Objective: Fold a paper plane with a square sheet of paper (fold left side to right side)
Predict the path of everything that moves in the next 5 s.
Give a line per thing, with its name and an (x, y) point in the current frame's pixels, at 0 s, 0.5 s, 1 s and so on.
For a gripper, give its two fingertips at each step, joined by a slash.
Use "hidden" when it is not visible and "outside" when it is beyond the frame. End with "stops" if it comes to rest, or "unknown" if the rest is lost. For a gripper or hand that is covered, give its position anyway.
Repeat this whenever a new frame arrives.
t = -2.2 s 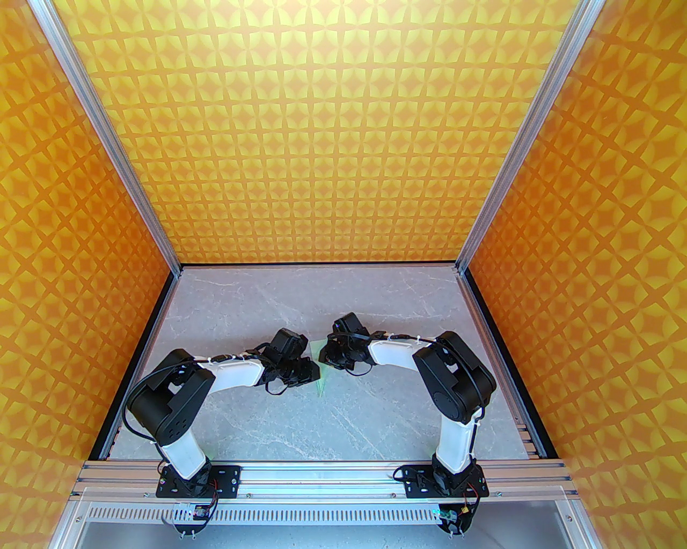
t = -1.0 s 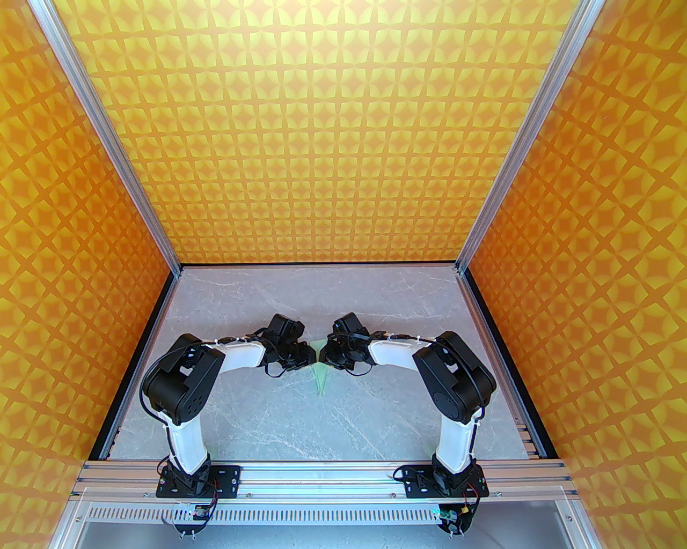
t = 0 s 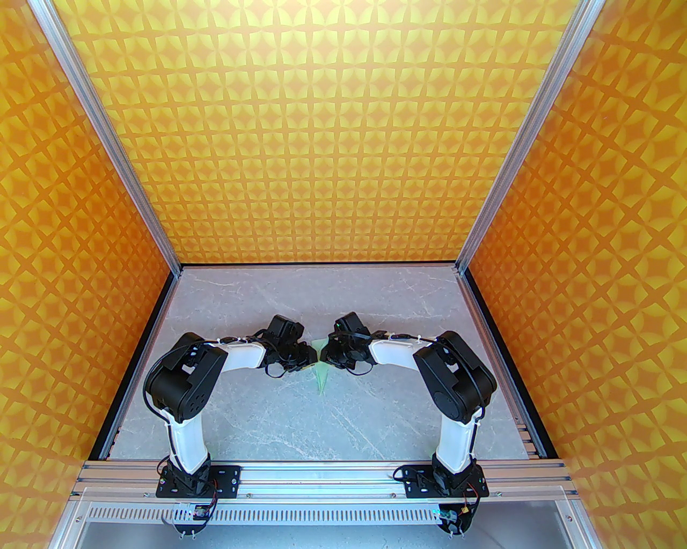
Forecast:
right gripper: (321, 357)/(320, 360) (321, 357)/(320, 360) (322, 362)/(321, 366) (323, 373)/(322, 377) (320, 375)/(319, 378) (318, 377)/(317, 380) (316, 377)/(315, 381) (316, 377)/(315, 380) (316, 374)/(315, 377) (321, 382)/(320, 385) (319, 383)/(318, 386)

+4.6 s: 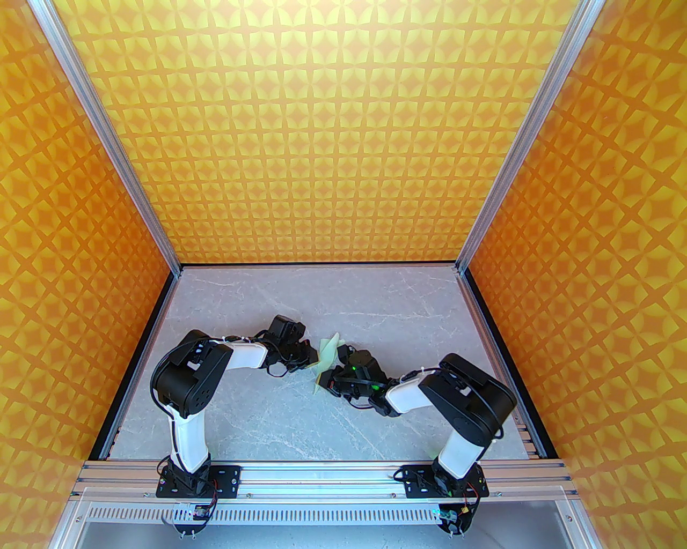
right gripper: (320, 382)/(319, 385) (319, 383)/(318, 386) (318, 382)/(317, 386) (318, 382)/(317, 385) (322, 380)/(321, 383) (332, 364)/(331, 367) (340, 348)/(339, 351) stops

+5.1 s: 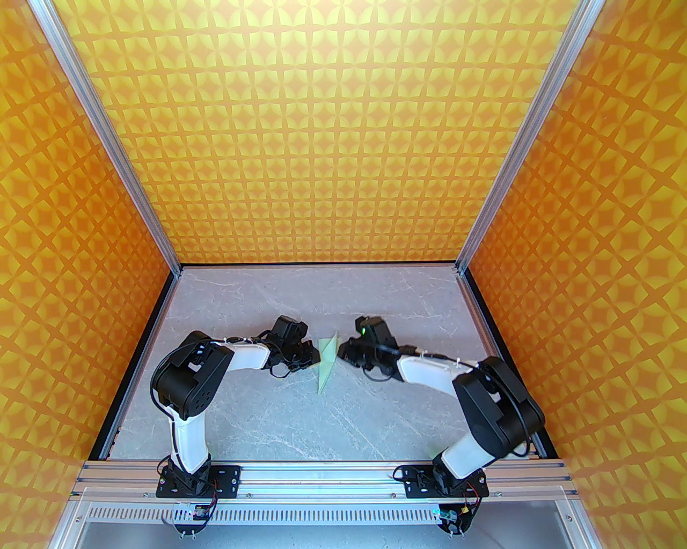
right gripper: (338, 353)/(337, 356) (321, 381)/(320, 384) stops

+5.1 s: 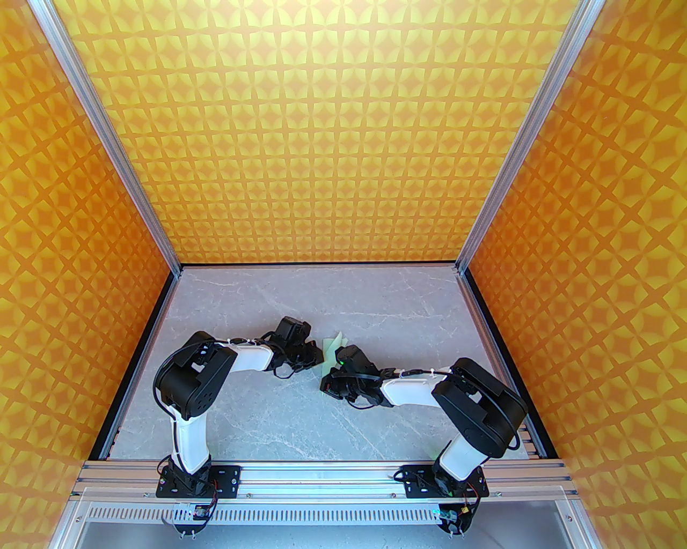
left gripper: (323, 359)/(322, 362) (323, 359)/(322, 362) (323, 359)/(322, 362) (323, 359)/(322, 362) (323, 359)/(322, 362) (323, 359)/(322, 362) (324, 359)/(323, 363) (325, 360)/(324, 363) (326, 373)/(325, 376) (327, 385)/(326, 388) (327, 383)/(326, 386)
right gripper: (321, 386)/(320, 389) (321, 386)/(320, 389) (324, 379)/(323, 383) (325, 376)/(324, 379) (325, 378)/(324, 381) (326, 373)/(325, 376) (328, 365)/(327, 368) stops

